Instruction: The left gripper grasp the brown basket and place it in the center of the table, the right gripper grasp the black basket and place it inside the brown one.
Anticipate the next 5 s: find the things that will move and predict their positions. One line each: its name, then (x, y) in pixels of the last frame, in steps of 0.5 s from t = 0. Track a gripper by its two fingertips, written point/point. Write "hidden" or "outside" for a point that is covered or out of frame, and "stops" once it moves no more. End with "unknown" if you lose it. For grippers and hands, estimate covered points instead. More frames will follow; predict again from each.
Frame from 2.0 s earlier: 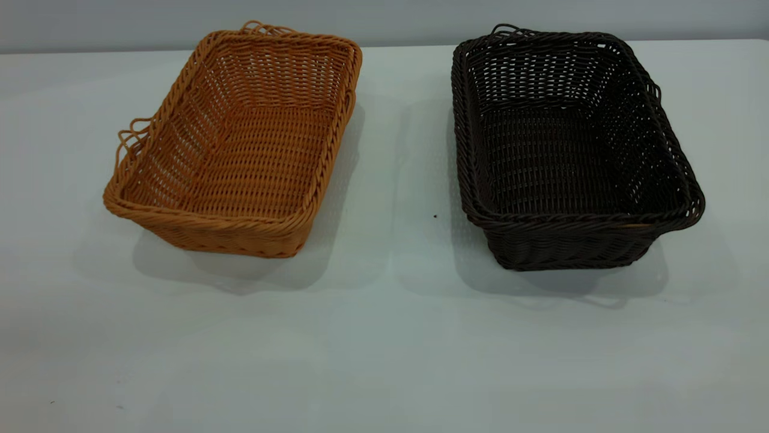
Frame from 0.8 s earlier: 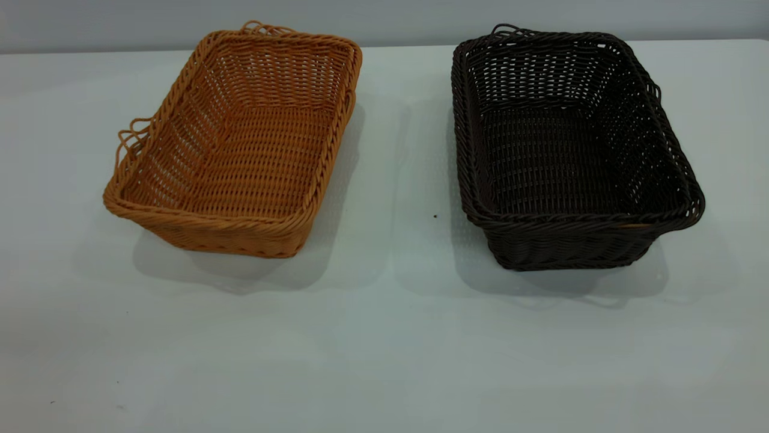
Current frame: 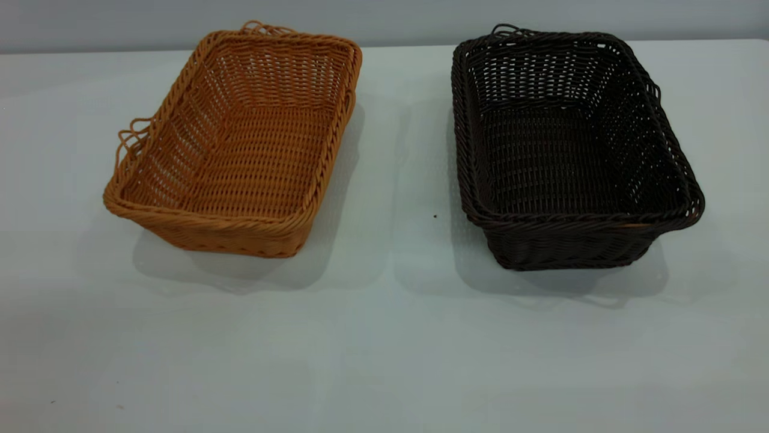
brown wicker basket: (240, 144) (240, 144) (240, 144) (240, 144) (240, 144) (240, 144) (240, 144) (240, 144) (249, 142) (255, 142) (296, 183)
black wicker basket: (570, 149) (570, 149) (570, 149) (570, 149) (570, 149) (570, 149) (570, 149) (570, 149) (546, 145) (570, 63) (566, 8)
robot's left gripper: outside outside outside outside outside outside (103, 80)/(151, 78) (167, 159)/(206, 160) (182, 158)/(192, 158) (189, 148)/(195, 149) (279, 147)/(280, 152)
robot's right gripper: outside outside (538, 207)/(601, 243) (452, 195)/(485, 258) (529, 199)/(552, 255) (565, 218)/(585, 272) (565, 219)/(585, 272) (565, 221)/(585, 271) (575, 240)/(579, 248) (629, 142)/(633, 150) (652, 8)/(658, 17)

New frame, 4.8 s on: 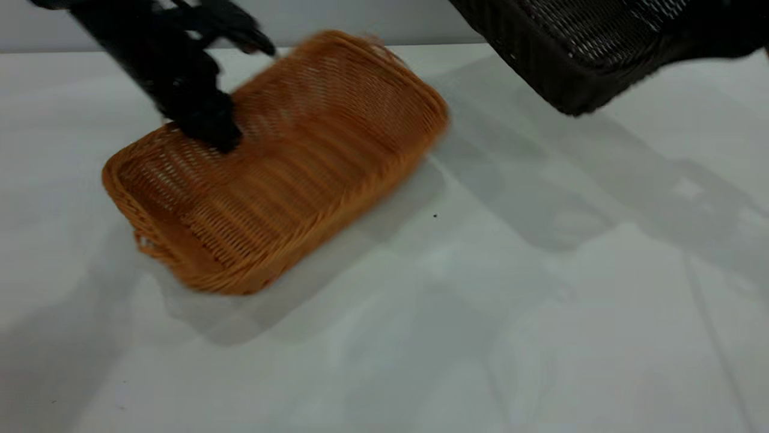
brown wicker basket: (274, 165) (327, 208) (341, 202) (351, 198) stops
black wicker basket: (567, 6) (565, 10) (569, 13) (574, 13) (623, 6) (455, 30) (336, 144) (348, 152) (358, 159) stops
robot's left gripper: (227, 144)/(230, 148) (313, 152)/(313, 158) (335, 147)/(335, 154) (340, 114)/(343, 146) outside/(338, 24) outside outside stops
robot's right gripper: (650, 49)/(655, 58) outside outside outside outside (596, 20)/(604, 28) (495, 158)/(504, 162) (497, 126)/(506, 130) (490, 146)/(511, 153) (519, 51)/(572, 59) outside

